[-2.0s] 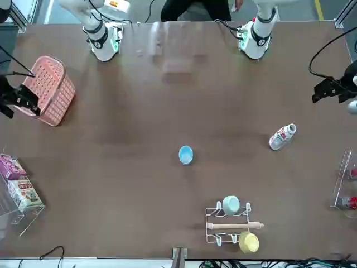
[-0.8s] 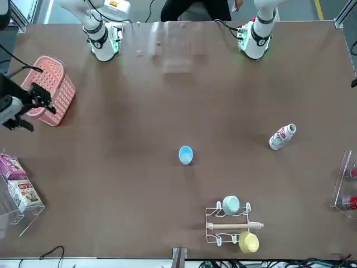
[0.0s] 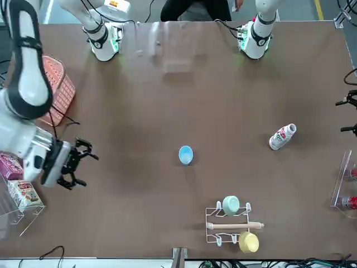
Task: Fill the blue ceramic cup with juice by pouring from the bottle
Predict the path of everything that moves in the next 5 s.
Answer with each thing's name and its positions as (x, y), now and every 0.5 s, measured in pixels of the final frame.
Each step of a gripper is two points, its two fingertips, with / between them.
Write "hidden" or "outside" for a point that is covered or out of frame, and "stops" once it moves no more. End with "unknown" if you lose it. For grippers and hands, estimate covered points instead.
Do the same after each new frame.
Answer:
left gripper: (98, 159)/(86, 185) (131, 167)/(121, 191) (153, 160)/(147, 182) (163, 153)/(158, 174) (170, 153)/(165, 175) (175, 153)/(171, 174) (179, 152)/(174, 172) (181, 150)/(178, 170) (185, 148)/(180, 167) (187, 147)/(183, 166) (188, 147)/(185, 165)
right gripper: (336, 104)/(341, 130) (331, 109)/(335, 134) (312, 117)/(313, 141) (298, 121)/(299, 143) (291, 122)/(291, 144) (285, 123)/(286, 145) (281, 124)/(283, 145) (278, 125)/(279, 145) (277, 127)/(277, 143) (275, 129)/(275, 143) (272, 132)/(272, 146)

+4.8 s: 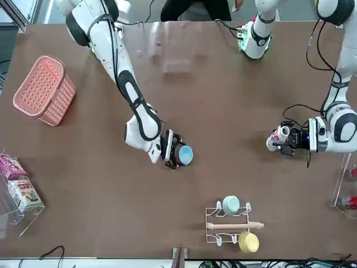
white juice bottle with pink label: (277, 139) (275, 144) (263, 149) (248, 154) (232, 156) (221, 156) (215, 155) (213, 158) (210, 159) (209, 157) (209, 155)
right gripper: (273, 131)/(273, 144) (271, 135)/(271, 148) (259, 140)/(260, 155) (245, 145)/(246, 162) (229, 147)/(231, 165) (217, 147)/(220, 164) (210, 147)/(214, 164) (207, 149)/(211, 166) (204, 149)/(209, 167) stops

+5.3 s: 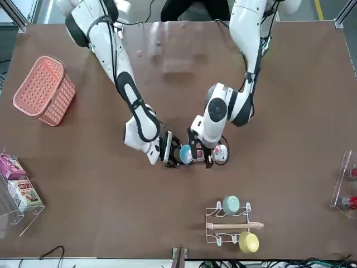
white juice bottle with pink label: (209, 154) (209, 154) (209, 153) (208, 152) (207, 151) (209, 154) (219, 155) (236, 150) (258, 146) (275, 143) (277, 146)
left gripper: (188, 147)/(185, 164) (188, 147)/(185, 164) (188, 147)/(185, 164) (188, 147)/(185, 164) (188, 147)/(185, 164) (188, 147)/(184, 165) (187, 147)/(183, 166) (184, 148)/(181, 167) (182, 150)/(179, 170) (180, 151)/(177, 171) (178, 151)/(175, 171)
right gripper: (202, 146)/(208, 163) (203, 145)/(208, 163) (202, 145)/(207, 162) (202, 144)/(208, 161) (201, 144)/(208, 161) (203, 147)/(210, 163) (214, 147)/(220, 164) (233, 142)/(238, 159) (254, 137)/(258, 154) (271, 134)/(274, 150) (272, 138)/(277, 152)

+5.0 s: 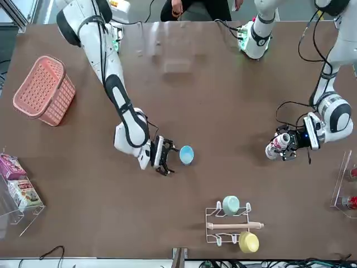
left gripper: (178, 151)/(175, 171) (171, 154)/(167, 176) (165, 157)/(162, 179) (159, 161)/(155, 183) (152, 165)/(145, 188) (146, 171)/(135, 192) (134, 177)/(119, 193) (109, 179)/(91, 187) (75, 176)/(53, 177) (52, 169)/(30, 166) (40, 155)/(16, 150)
right gripper: (272, 138)/(277, 152) (268, 136)/(271, 149) (268, 134)/(271, 148) (267, 131)/(271, 150) (269, 129)/(274, 152) (272, 128)/(276, 150) (276, 127)/(280, 148) (281, 126)/(286, 148) (296, 125)/(300, 148) (297, 131)/(303, 156) (286, 142)/(297, 166)

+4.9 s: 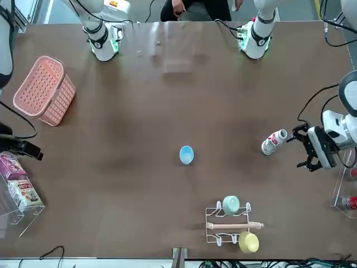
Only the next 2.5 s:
left gripper: (41, 160)/(18, 156) (35, 132)/(9, 125) (44, 120)/(19, 115) (50, 116)/(25, 111) stops
right gripper: (287, 141)/(297, 166) (281, 145)/(298, 167) (285, 143)/(306, 156) (296, 137)/(321, 143) (302, 126)/(328, 132) (301, 125)/(327, 129)

